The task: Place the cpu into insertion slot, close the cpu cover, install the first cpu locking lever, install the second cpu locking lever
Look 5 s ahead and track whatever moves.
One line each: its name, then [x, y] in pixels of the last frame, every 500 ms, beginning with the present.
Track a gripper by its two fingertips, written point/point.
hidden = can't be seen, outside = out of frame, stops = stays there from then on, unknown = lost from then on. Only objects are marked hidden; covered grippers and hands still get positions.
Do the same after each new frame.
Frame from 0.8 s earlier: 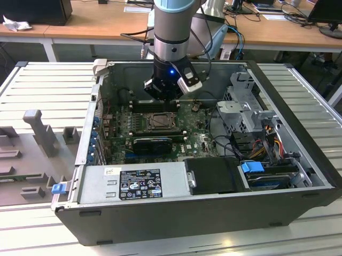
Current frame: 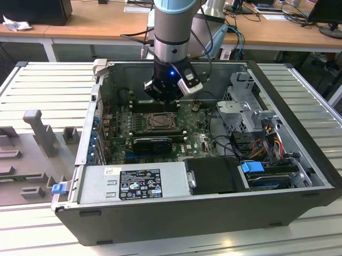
gripper: [166, 110]/[166, 110] [166, 110]/[166, 110] [167, 107]/[166, 107] [167, 107]/[167, 107] [167, 110]/[167, 110] [168, 110]/[167, 110] [168, 114]/[168, 114] [168, 118]/[168, 118] [168, 119]/[168, 119] [168, 122]/[168, 122] [167, 122]/[167, 122]

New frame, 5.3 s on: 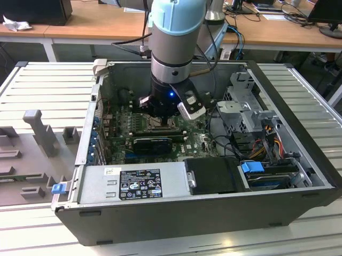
gripper: [163, 124]/[162, 124] [157, 125]/[157, 125] [157, 127]/[156, 127] [156, 127]/[156, 127] [155, 129]/[154, 129] [149, 130]/[149, 130] [148, 131]/[148, 131] [147, 131]/[147, 131] stops

